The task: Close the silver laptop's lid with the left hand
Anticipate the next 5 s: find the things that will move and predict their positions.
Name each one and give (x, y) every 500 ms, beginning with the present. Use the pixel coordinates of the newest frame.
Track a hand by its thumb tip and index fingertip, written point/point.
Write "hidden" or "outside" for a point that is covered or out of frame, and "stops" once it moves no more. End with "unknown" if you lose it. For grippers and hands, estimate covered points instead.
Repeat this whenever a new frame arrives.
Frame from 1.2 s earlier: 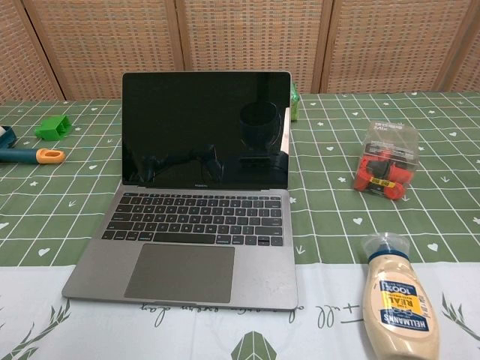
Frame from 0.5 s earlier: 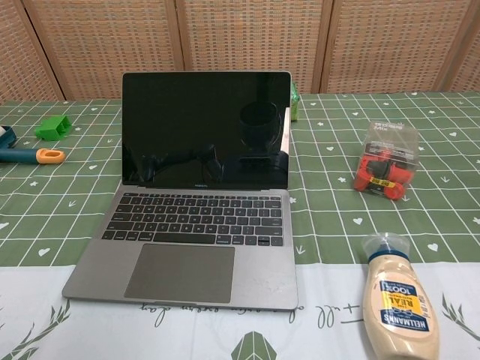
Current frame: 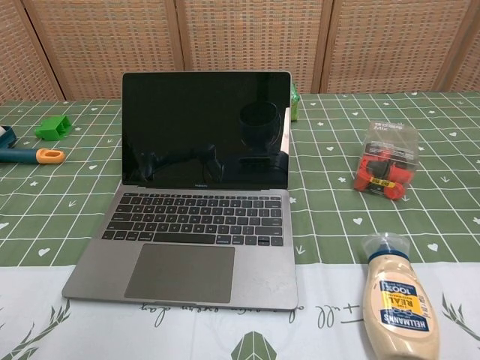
silver laptop: (193, 195) (193, 195) (193, 195) (193, 195) (193, 195) (193, 193) (194, 194) (195, 196) (193, 199) (193, 209) (191, 228)
left robot hand: outside (1, 54)/(53, 39) (107, 18)/(152, 17) (164, 41)/(197, 48) (183, 57)/(207, 71) (187, 53)/(206, 75) (190, 46)/(208, 73) (191, 42)/(209, 74) (183, 47)/(203, 84) (173, 62)/(189, 105) (154, 100)/(162, 143)

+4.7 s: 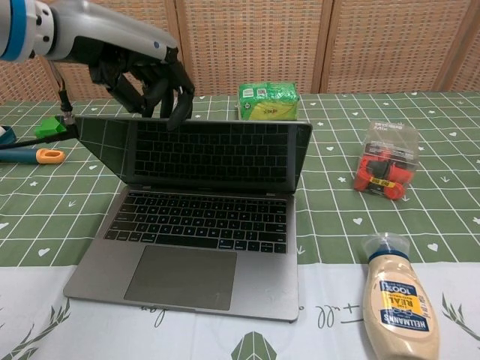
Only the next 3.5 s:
silver laptop: (192, 219) (191, 235) (190, 252) stops
left robot hand: (163, 84)/(171, 128) (149, 111)/(157, 153) (148, 137)/(173, 184) (146, 175)/(169, 220) (150, 220)/(172, 262) (150, 250)/(167, 289) (142, 219)/(175, 233) (137, 200)/(180, 199)

